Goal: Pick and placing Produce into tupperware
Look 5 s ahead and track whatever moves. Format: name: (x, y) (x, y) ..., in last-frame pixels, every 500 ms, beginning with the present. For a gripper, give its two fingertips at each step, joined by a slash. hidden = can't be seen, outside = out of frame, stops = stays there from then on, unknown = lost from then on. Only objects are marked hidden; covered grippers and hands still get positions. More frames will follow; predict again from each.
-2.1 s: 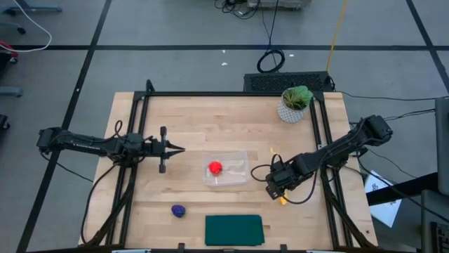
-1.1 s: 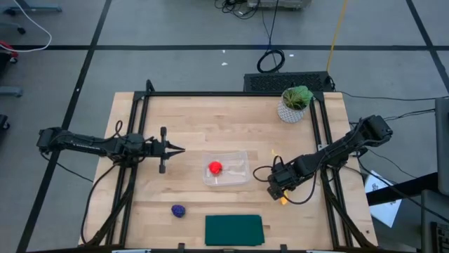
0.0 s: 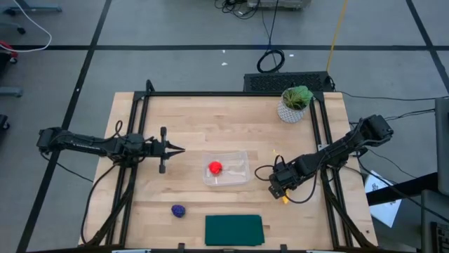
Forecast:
yellow toy banana: (284, 194) (283, 195) (283, 195) (283, 195) (283, 195) (283, 195) (283, 195) (284, 194) (285, 193) (281, 190) (280, 186)
robot's right gripper: (278, 194)/(286, 189) (276, 193)/(283, 189) (275, 193)/(283, 189) (274, 195)/(282, 189) (273, 196)/(283, 189) (278, 193)/(289, 187) (279, 193)/(289, 187) (281, 192)/(286, 189) (280, 193)/(285, 189) (273, 190)/(278, 186) (272, 186)/(276, 181)

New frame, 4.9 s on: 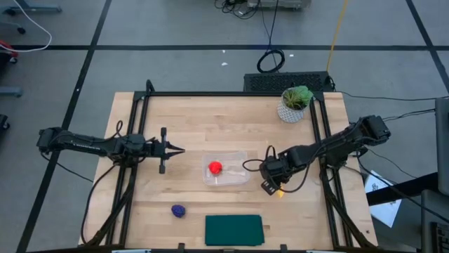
yellow toy banana: (280, 187) (279, 181) (278, 174) (279, 167) (281, 159) (280, 149) (276, 149) (261, 151) (251, 150) (243, 151) (235, 152)
robot's right gripper: (272, 187)/(276, 183) (271, 181)/(275, 176) (270, 174)/(274, 169) (272, 166)/(276, 162) (274, 159)/(278, 155) (273, 149)/(277, 145) (270, 150)/(274, 146) (255, 151)/(259, 147) (246, 150)/(249, 145) (238, 149)/(241, 144) (233, 152)/(236, 146)

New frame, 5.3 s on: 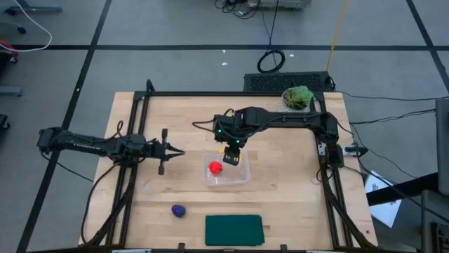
yellow toy banana: (231, 153) (231, 157) (230, 161) (230, 163) stops
robot's right gripper: (229, 154)/(231, 148) (229, 159)/(230, 153) (228, 164)/(228, 158) (231, 169)/(230, 163) stops

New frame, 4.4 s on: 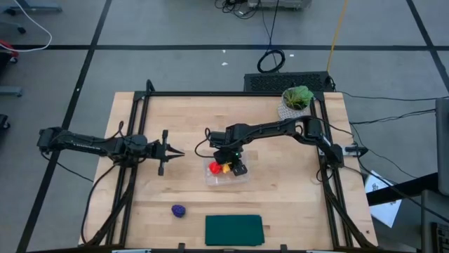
robot's right gripper: (231, 170)/(228, 165) (230, 169)/(228, 164) (231, 170)/(228, 164) (231, 169)/(228, 164) (231, 169)/(228, 163) (230, 169)/(228, 164) (231, 171)/(227, 162) (230, 170)/(227, 162) (226, 165)/(223, 156) (223, 163)/(222, 159) (222, 158)/(222, 158)

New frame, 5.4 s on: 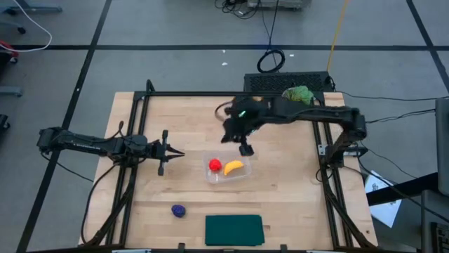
robot's left gripper: (185, 154)/(185, 156) (185, 154)/(185, 155) (185, 154)/(185, 155) (185, 154)/(185, 155) (185, 154)/(185, 155) (185, 154)/(185, 155) (185, 154)/(185, 155) (185, 152)/(185, 153) (184, 161)/(184, 162) (182, 166)/(182, 167) (179, 166)/(178, 167)
robot's right gripper: (223, 142)/(223, 142) (243, 102)/(243, 102) (266, 120)/(266, 120) (269, 129)/(269, 129) (280, 132)/(280, 132) (280, 144)/(280, 144) (286, 139)/(286, 139) (281, 139)/(281, 139) stops

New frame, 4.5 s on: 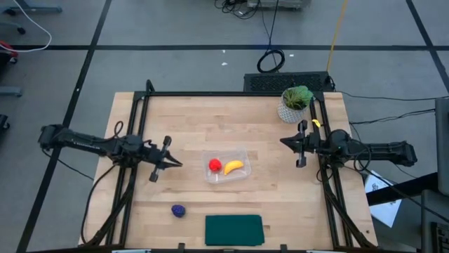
robot's left gripper: (182, 165)/(182, 166) (179, 166)/(178, 167) (184, 165)/(183, 167) (190, 175)/(189, 177) (191, 188)/(190, 190) (187, 189)/(187, 190) (182, 197)/(182, 198) (180, 201)/(180, 202) (180, 205)/(180, 207) (179, 210)/(179, 211) (179, 210)/(179, 212)

